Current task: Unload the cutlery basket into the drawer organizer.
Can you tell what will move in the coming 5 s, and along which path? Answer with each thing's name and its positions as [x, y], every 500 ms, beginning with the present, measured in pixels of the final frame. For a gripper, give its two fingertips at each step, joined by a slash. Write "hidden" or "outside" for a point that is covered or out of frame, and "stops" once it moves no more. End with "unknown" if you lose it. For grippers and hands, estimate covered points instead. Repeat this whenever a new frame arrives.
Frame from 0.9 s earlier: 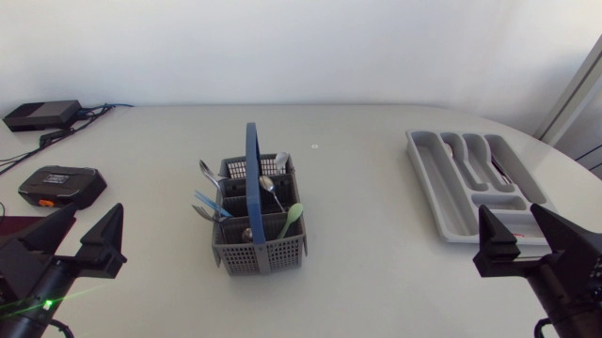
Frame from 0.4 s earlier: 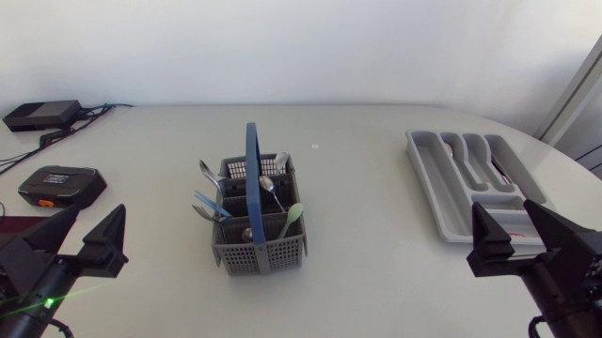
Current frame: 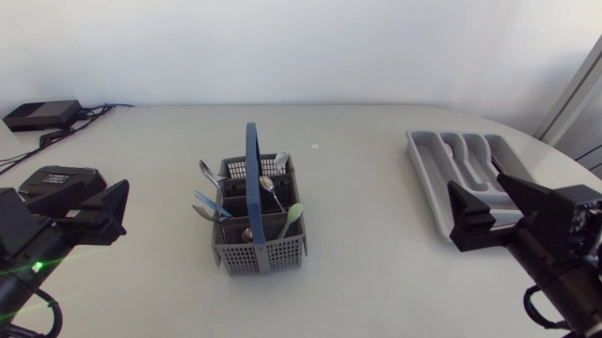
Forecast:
gray cutlery basket with blue handle: [259, 214] [259, 214] [259, 214] [259, 214] [277, 215] [295, 217] [309, 218] [309, 218] [310, 217] [313, 212] [324, 199]
robot's left gripper: [85, 182]/[132, 181] [127, 189]/[164, 188] [156, 194]/[182, 215] [158, 187]/[180, 211] [154, 186]/[177, 210] [156, 186]/[179, 209] [157, 186]/[180, 209] [157, 184]/[180, 207] [161, 185]/[183, 209] [175, 182]/[195, 205] [205, 152]/[223, 165]
robot's right gripper: [445, 184]/[497, 178] [380, 191]/[424, 176] [299, 241]/[329, 204] [248, 238]/[268, 205] [249, 228]/[259, 212] [292, 211]/[300, 201] [302, 249]/[308, 230] [304, 251]/[323, 212] [345, 292]/[354, 262] [345, 267]/[350, 255] [370, 238]/[376, 228]

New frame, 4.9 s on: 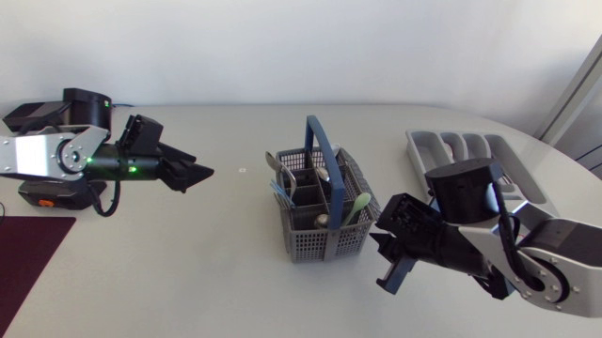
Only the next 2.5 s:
robot's left gripper: [197, 158]/[216, 172] [232, 142]/[249, 154] [243, 132]/[259, 142] [235, 145]/[251, 155] [230, 141]/[247, 151] [248, 144]/[263, 153]
robot's right gripper: [371, 237]/[377, 228] [363, 233]/[369, 224] [347, 213]/[364, 194] [325, 197]/[338, 184] [343, 219]/[349, 208] [371, 234]/[390, 200]

